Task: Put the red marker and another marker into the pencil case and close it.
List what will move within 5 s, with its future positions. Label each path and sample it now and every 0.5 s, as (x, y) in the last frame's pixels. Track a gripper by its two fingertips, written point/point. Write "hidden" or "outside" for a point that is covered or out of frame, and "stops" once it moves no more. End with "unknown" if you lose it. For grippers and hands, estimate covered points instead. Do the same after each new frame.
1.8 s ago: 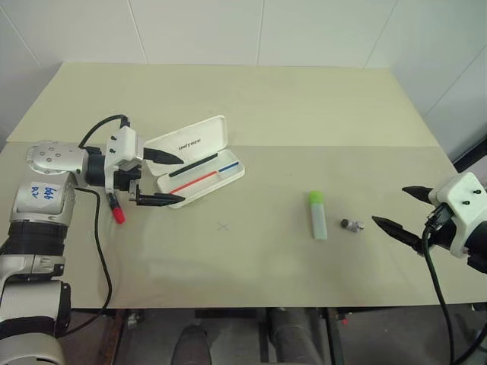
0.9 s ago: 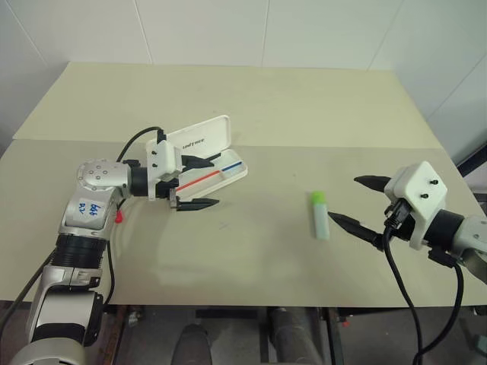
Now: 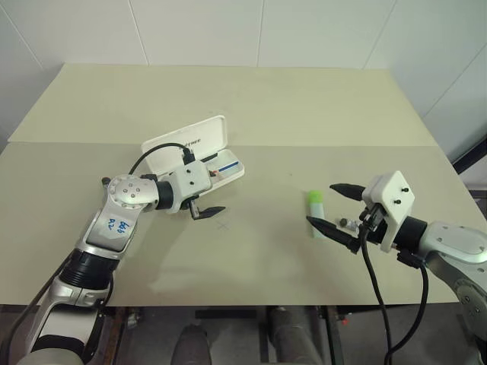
white pencil case: (196, 162) (196, 162) (196, 162) (196, 162) (194, 163) (212, 162) (230, 168) (244, 182) (243, 197) (241, 206) (241, 208)
left gripper: (216, 174)/(226, 208) (207, 182)/(219, 214) (207, 183)/(219, 215) (208, 182)/(219, 213) (207, 189)/(212, 201) (220, 192)/(223, 198) (232, 201)/(235, 207) (240, 216)/(242, 222) (236, 229)/(237, 235) (232, 236)/(234, 243) (232, 234)/(233, 254)
right gripper: (330, 186)/(306, 217) (331, 186)/(307, 217) (332, 188)/(308, 218) (332, 190)/(309, 219) (333, 188)/(309, 218) (334, 185)/(310, 216) (336, 187)/(312, 217) (345, 205)/(321, 236) (349, 212)/(322, 241) stops

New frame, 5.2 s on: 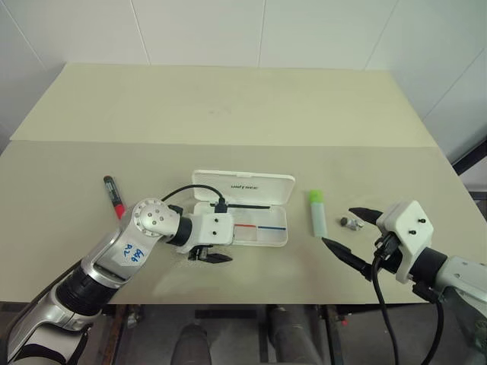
black marker with red cap: (114, 200) (114, 200) (114, 200) (114, 200) (114, 200) (114, 200) (114, 200) hidden hidden hidden (56, 223)
left gripper: (232, 231)/(233, 259) (232, 227)/(232, 262) (243, 185)/(247, 223) (255, 131)/(264, 172) (261, 70)/(276, 111) (203, 73)/(229, 103) (151, 94)/(184, 113) (102, 156)/(131, 164) (80, 177)/(86, 192) (58, 198)/(41, 221) (65, 206)/(33, 228)
right gripper: (348, 209)/(321, 238) (350, 206)/(323, 235) (351, 206)/(325, 235) (352, 206)/(327, 235) (355, 205)/(330, 235) (361, 189)/(331, 218) (344, 171)/(315, 205) (287, 172)/(271, 218) (285, 174)/(271, 218) (284, 176)/(270, 217) (282, 179)/(268, 218)

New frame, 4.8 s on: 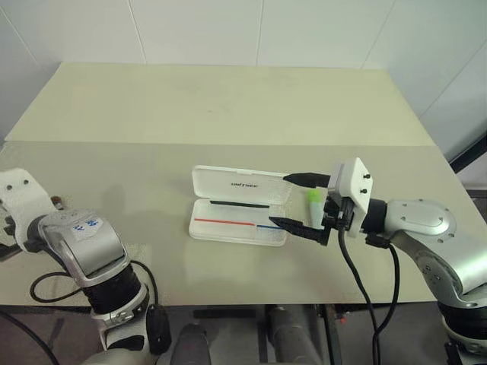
white pencil case: (240, 205) (240, 205) (240, 205) (240, 205) (240, 205) (234, 206) (229, 206) (229, 206) (235, 204) stops
black marker with red cap: (61, 220) (49, 227) (46, 229) hidden hidden hidden hidden (144, 99) (190, 68) (262, 90) (270, 165)
pale highlighter with green cap: (317, 214) (317, 214) (317, 214) (317, 214) (317, 214) (308, 210) (302, 208) (305, 207) (312, 207) (312, 205) (308, 203)
small metal fitting: hidden hidden hidden hidden hidden (334, 214) (334, 214) hidden (348, 216) (346, 214) (341, 211)
left gripper: (52, 207)/(24, 234) (84, 204)/(46, 219) (80, 209)/(46, 227) (66, 215)/(34, 236) (65, 221)/(33, 242) (62, 231)/(34, 252) (60, 235)/(44, 248) (114, 156)/(104, 159) (187, 73)/(189, 78) (249, 91)/(257, 105) (260, 158)/(262, 174)
right gripper: (282, 178)/(269, 217) (281, 179)/(267, 219) (285, 182)/(271, 221) (289, 180)/(274, 218) (291, 179)/(275, 217) (293, 180)/(277, 216) (295, 179)/(279, 216) (296, 177)/(280, 213) (302, 174)/(284, 210) (312, 173)/(291, 208) (317, 176)/(294, 211)

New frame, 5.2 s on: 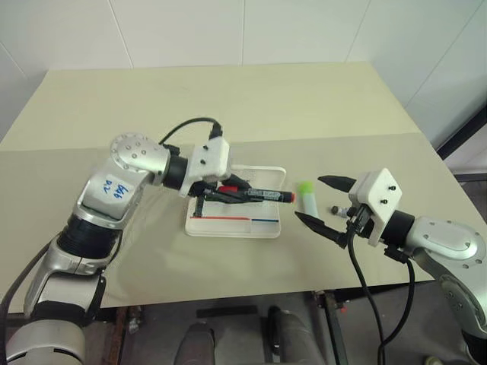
black marker with red cap: (256, 195) (252, 198) (247, 200) (245, 203) (243, 206) (243, 206) (243, 206) (243, 206) (243, 206) (243, 206) (239, 207)
left gripper: (251, 186)/(251, 201) (249, 192)/(250, 203) (246, 194)/(246, 206) (244, 189)/(244, 212) (250, 182)/(250, 220) (280, 178)/(280, 224) (283, 161)/(285, 213) (265, 157)/(269, 208) (281, 170)/(269, 218) (293, 176)/(286, 221) (281, 182)/(282, 221)
right gripper: (318, 178)/(294, 212) (319, 179)/(295, 212) (322, 176)/(298, 210) (323, 176)/(299, 209) (324, 176)/(299, 209) (325, 177)/(301, 210) (333, 178)/(306, 208) (343, 177)/(314, 202) (333, 179)/(302, 192) (335, 186)/(303, 198) (326, 195)/(294, 205)

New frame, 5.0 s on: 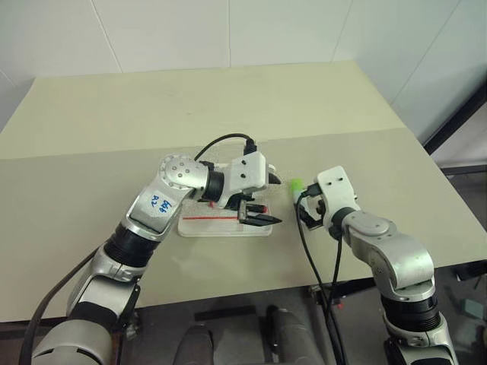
pale highlighter with green cap: (301, 201) (301, 201) (301, 201) (295, 202) (297, 191) (300, 171) (303, 151) (279, 197) (263, 212) (254, 217) (238, 205)
small metal fitting: hidden hidden hidden (342, 208) hidden hidden hidden (363, 206) (363, 206) (361, 206) hidden
left gripper: (281, 182)/(282, 221) (279, 181)/(285, 218) (286, 175)/(295, 214) (287, 171)/(297, 210) (288, 168)/(298, 208) (288, 163)/(296, 205) (288, 159)/(295, 202) (267, 172)/(268, 217) (240, 179)/(240, 222) (218, 191)/(217, 232) (205, 189)/(203, 229)
right gripper: (326, 195)/(294, 205) (315, 197)/(286, 207) (307, 201)/(292, 207) (301, 200)/(289, 207) (304, 188)/(291, 197) (309, 170)/(294, 181) (315, 152)/(298, 166) (290, 195)/(279, 211) (271, 206)/(264, 223) (259, 209)/(254, 227) (243, 197)/(239, 213)

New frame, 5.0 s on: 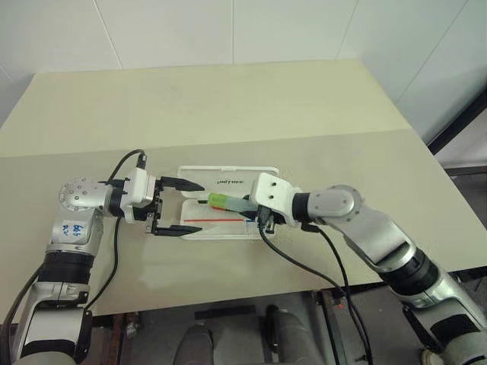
pale highlighter with green cap: (238, 205) (205, 211) (199, 224) (205, 229) (205, 228) (203, 223) (205, 219) (206, 227) stops
left gripper: (205, 189)/(203, 229) (206, 198)/(202, 238) (208, 198)/(204, 239) (212, 196)/(208, 239) (215, 195)/(211, 237) (218, 195)/(215, 236) (220, 192)/(218, 235) (221, 192)/(221, 235) (228, 192)/(226, 236) (251, 199)/(247, 244) (273, 203)/(269, 251)
right gripper: (243, 197)/(239, 213) (213, 202)/(211, 221) (208, 214)/(205, 233) (215, 221)/(213, 237) (214, 218)/(212, 235) (212, 214)/(210, 230) (210, 211)/(207, 227) (205, 200)/(205, 240) (212, 202)/(209, 244) (278, 207)/(265, 242) (353, 212)/(331, 238)

